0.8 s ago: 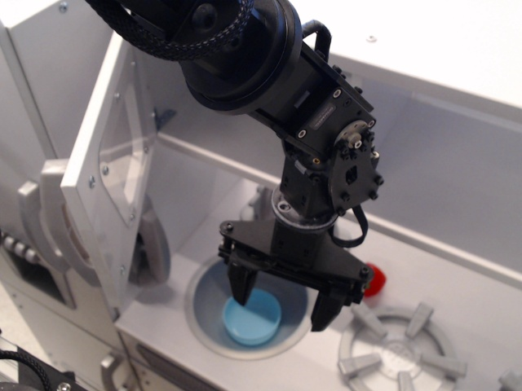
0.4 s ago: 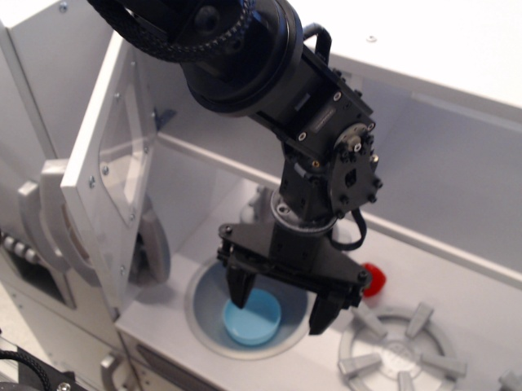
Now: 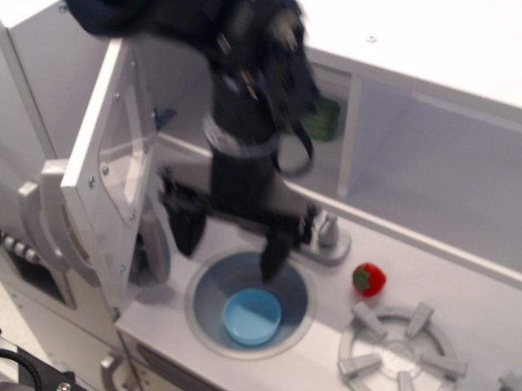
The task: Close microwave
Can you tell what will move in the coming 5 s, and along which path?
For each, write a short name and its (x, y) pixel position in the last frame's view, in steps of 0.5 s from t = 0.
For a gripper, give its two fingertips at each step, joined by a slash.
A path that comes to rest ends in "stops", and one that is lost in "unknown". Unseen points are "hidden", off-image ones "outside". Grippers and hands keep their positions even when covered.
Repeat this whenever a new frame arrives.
white microwave door: (114, 160) (114, 160) (114, 160) (122, 159) (160, 153) (194, 141) (213, 133) (214, 132) (219, 128) (229, 118) (234, 114)
black robot gripper: (186, 256)/(268, 279) (98, 178)/(183, 195) (46, 130)/(132, 141) (64, 129)/(147, 135) (134, 141)/(216, 144) (185, 151)/(272, 154) (161, 171)/(249, 177) (131, 199)/(208, 207) (155, 193)/(226, 199) (168, 172)/(236, 175) (139, 190)/(207, 197)

